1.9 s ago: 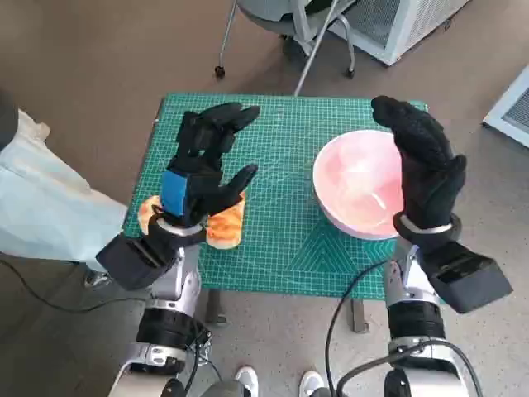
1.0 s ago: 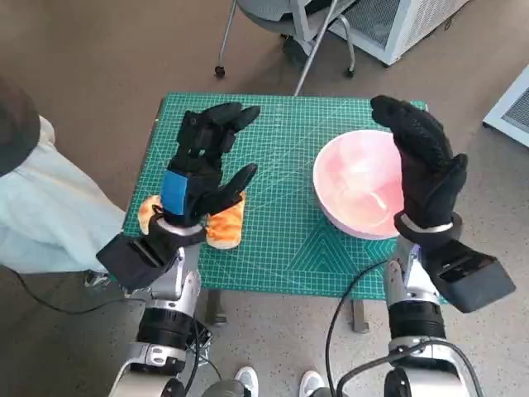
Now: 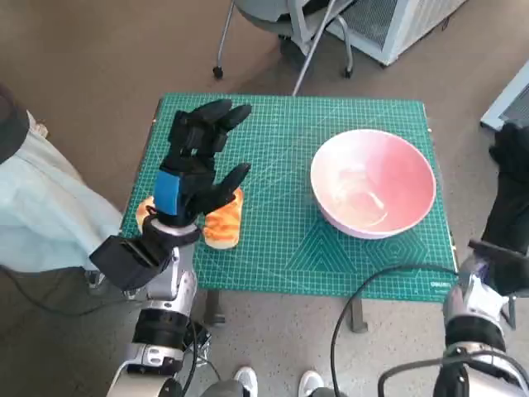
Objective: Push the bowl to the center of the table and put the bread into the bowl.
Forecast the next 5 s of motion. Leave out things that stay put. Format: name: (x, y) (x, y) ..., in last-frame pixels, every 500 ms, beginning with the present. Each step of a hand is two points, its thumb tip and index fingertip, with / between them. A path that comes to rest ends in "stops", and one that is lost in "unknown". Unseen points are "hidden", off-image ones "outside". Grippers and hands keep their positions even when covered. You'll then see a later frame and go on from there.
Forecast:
pink bowl: (375, 184) (375, 184) (371, 184) (354, 183) (336, 184) (323, 184) stops
left robot hand: (249, 165)/(250, 108) (246, 167)/(245, 107) (237, 171)/(235, 110) (228, 176)/(224, 115) (219, 181)/(213, 121) (211, 187)/(206, 130) (206, 198)/(215, 147) (201, 210)/(224, 165) (199, 216)/(241, 186) (202, 214)/(247, 204) (207, 223)/(251, 221)
right robot hand: (527, 153)/(506, 126) (516, 171)/(473, 153) (482, 161)/(446, 153) (467, 148)/(430, 143) (450, 140)/(414, 135) (441, 131)/(401, 124) (454, 119)/(398, 102) (468, 107)/(395, 79) (478, 134)/(393, 93) (477, 147)/(390, 103) (478, 155)/(392, 109)

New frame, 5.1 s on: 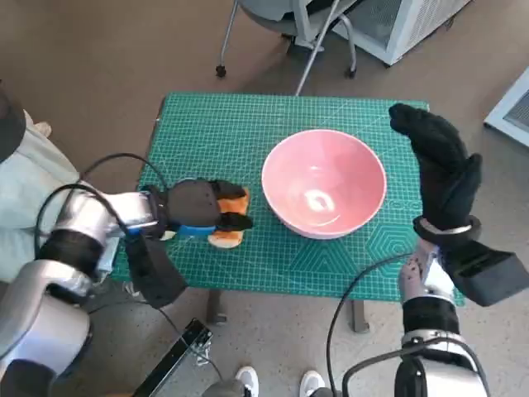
long bread loaf: (226, 217) (230, 218) (223, 218) (214, 187) (239, 122) (295, 142) (318, 177) (337, 189) (326, 201) (319, 208) (324, 205)
left robot hand: (208, 225)/(251, 223) (211, 229)/(250, 227) (203, 235)/(246, 226) (188, 204)/(234, 187) (205, 148)/(256, 119) (262, 162)/(314, 133) (269, 180)/(321, 142) (272, 184)/(319, 134) (226, 171)/(262, 126) (154, 188)/(181, 143) (153, 201)/(183, 159)
right robot hand: (478, 156)/(393, 109) (477, 159)/(394, 111) (474, 160)/(393, 112) (474, 160)/(392, 112) (474, 160)/(391, 112) (475, 161)/(391, 113) (479, 168)/(392, 117) (482, 172)/(394, 119) (486, 173)/(398, 121) stops

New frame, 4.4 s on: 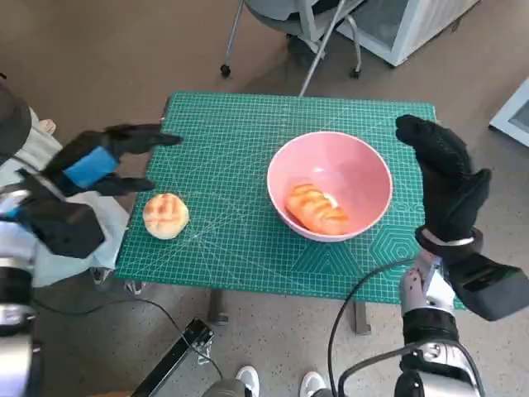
long bread loaf: (318, 209) (323, 205) (327, 202) (331, 198) (321, 203) (330, 201) (328, 200) (321, 201) (322, 203) (308, 208) (308, 208)
round bread bun: (160, 217) (161, 217) (162, 218) (163, 218) (161, 220) (182, 151) (235, 135) (308, 156) (314, 177) (325, 173) (333, 187)
left robot hand: (154, 185)/(181, 140) (153, 199)/(182, 155) (152, 212)/(184, 171) (151, 225)/(185, 187) (152, 227)/(182, 203) (171, 166)/(204, 132) (221, 151)/(257, 119) (292, 166)/(332, 144) (294, 182)/(340, 162) (306, 175)/(355, 131) (293, 124)/(305, 51)
right robot hand: (488, 171)/(399, 120) (486, 170)/(398, 119) (484, 168)/(396, 118) (483, 166)/(394, 117) (484, 170)/(396, 119) (482, 167)/(394, 119) (478, 165)/(390, 118) (472, 164)/(385, 117) (479, 164)/(391, 115) (487, 165)/(397, 113) (499, 156)/(407, 99)

